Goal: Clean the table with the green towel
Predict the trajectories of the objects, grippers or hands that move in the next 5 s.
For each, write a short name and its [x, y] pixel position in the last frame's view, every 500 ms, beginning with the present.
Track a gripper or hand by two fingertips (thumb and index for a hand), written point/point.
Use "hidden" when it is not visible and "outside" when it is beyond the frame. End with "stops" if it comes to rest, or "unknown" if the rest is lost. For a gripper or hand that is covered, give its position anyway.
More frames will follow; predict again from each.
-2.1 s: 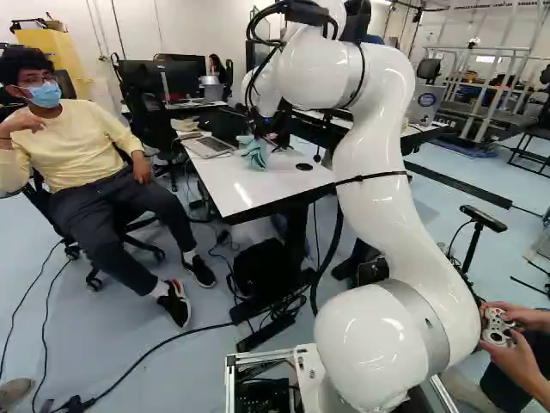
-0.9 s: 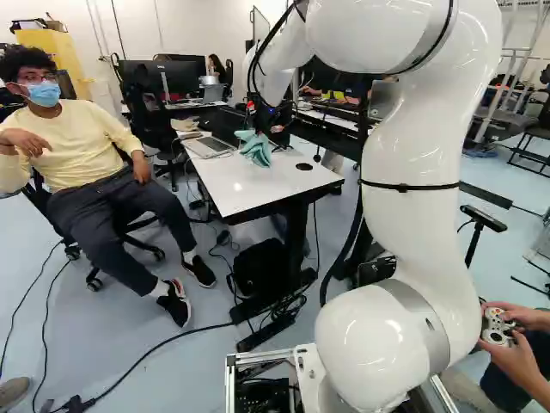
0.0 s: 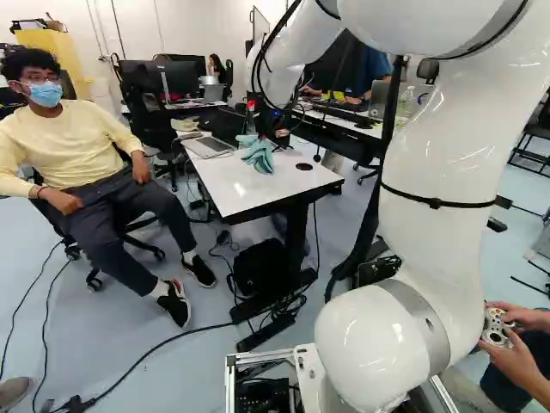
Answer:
green towel: [258, 154] [260, 150] [261, 145] [262, 142] [262, 141] [262, 142] [261, 147] [261, 151] [260, 155] stops
robot's right gripper: [259, 139]/[261, 139] [262, 136]/[263, 136] [263, 133]/[265, 133] [264, 130]/[265, 130] [264, 128]/[265, 128] [262, 127]/[263, 127] [261, 133]/[263, 133] [260, 139]/[262, 139] [260, 144]/[261, 144] [260, 150]/[261, 150] [260, 153]/[261, 153]

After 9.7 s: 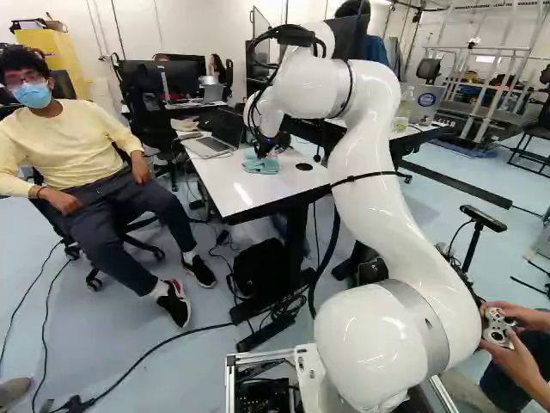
onlooker's left hand: [76, 203]/[82, 206] [76, 203]/[82, 206] [36, 173]/[41, 177] [3, 141]/[7, 147] [9, 121]/[12, 130] [25, 114]/[29, 111] [32, 114]/[36, 108] [36, 115]/[40, 109] [38, 117]/[42, 111] [38, 119]/[43, 113] [37, 120]/[42, 115]
robot's right gripper: [258, 159]/[260, 159] [253, 158]/[254, 158] [253, 153]/[255, 153] [257, 147]/[258, 147] [258, 141]/[259, 141] [259, 138]/[260, 138] [263, 141]/[264, 141] [267, 144]/[268, 144] [267, 144]/[269, 144] [262, 142]/[264, 142] [251, 139]/[253, 139]

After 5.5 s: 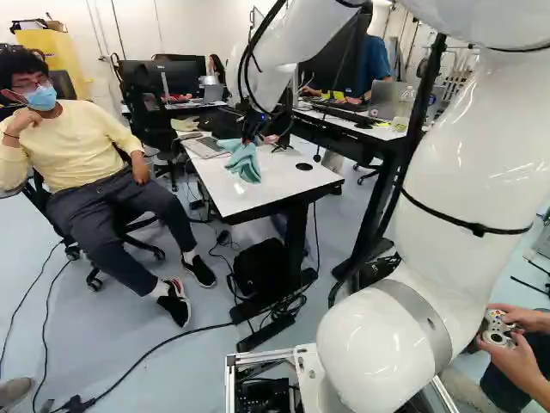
green towel: [242, 160] [240, 164] [237, 174] [236, 191] stops
silver game controller: [498, 327] [498, 328] [498, 329] [499, 329] [499, 329] [499, 330] [499, 330] [500, 330] [502, 331] [505, 335] [516, 347]
operator's left hand: [513, 333]/[477, 338] [509, 331]/[477, 339] [506, 331]/[477, 339] [505, 331]/[477, 338] [504, 329]/[476, 336] [501, 329]/[476, 335] [495, 331]/[477, 338] [495, 332]/[479, 341] [497, 335]/[483, 345] [501, 342]/[488, 350] [514, 354]/[496, 356]
operator's right hand: [502, 319]/[488, 306] [503, 317]/[493, 307] [504, 315]/[496, 307] [504, 315]/[496, 307] [498, 314]/[498, 306] [495, 314]/[499, 306] [497, 316]/[501, 308] [503, 319]/[508, 312] [512, 324]/[515, 317] [517, 331]/[519, 324] outside
onlooker's left hand: [36, 120]/[41, 117] [19, 120]/[23, 116] [10, 122]/[14, 117] [14, 128]/[19, 122] [18, 134]/[28, 128] [21, 138]/[33, 132] [21, 138]/[33, 132] [21, 139]/[33, 132] [21, 139]/[33, 132] [21, 137]/[33, 131] [20, 129]/[29, 124]
robot's right gripper: [243, 143]/[244, 143] [238, 148]/[240, 148] [238, 148]/[239, 148] [225, 148]/[253, 145] [221, 147]/[257, 143] [223, 148]/[259, 144] [229, 151]/[264, 148] [238, 157]/[273, 153] [252, 165]/[286, 162] [266, 174]/[301, 172] [275, 182]/[311, 179]

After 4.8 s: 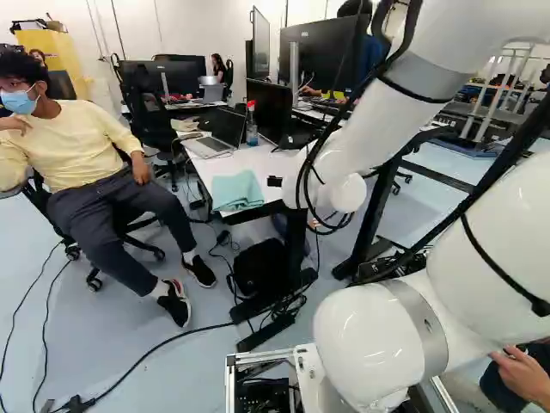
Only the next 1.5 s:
silver game controller: [510, 341] [526, 357] [540, 370] [538, 369]
operator's left hand: [505, 347]/[491, 354] [527, 366]/[504, 360] [539, 381]/[515, 371] [537, 377]/[514, 368]
onlooker's left hand: [22, 133]/[33, 128] [16, 122]/[23, 118] [15, 117]/[23, 110] [25, 136]/[38, 131]
robot's right gripper: [272, 179]/[307, 176] [279, 185]/[316, 183] [283, 188]/[320, 186] [283, 188]/[321, 186]

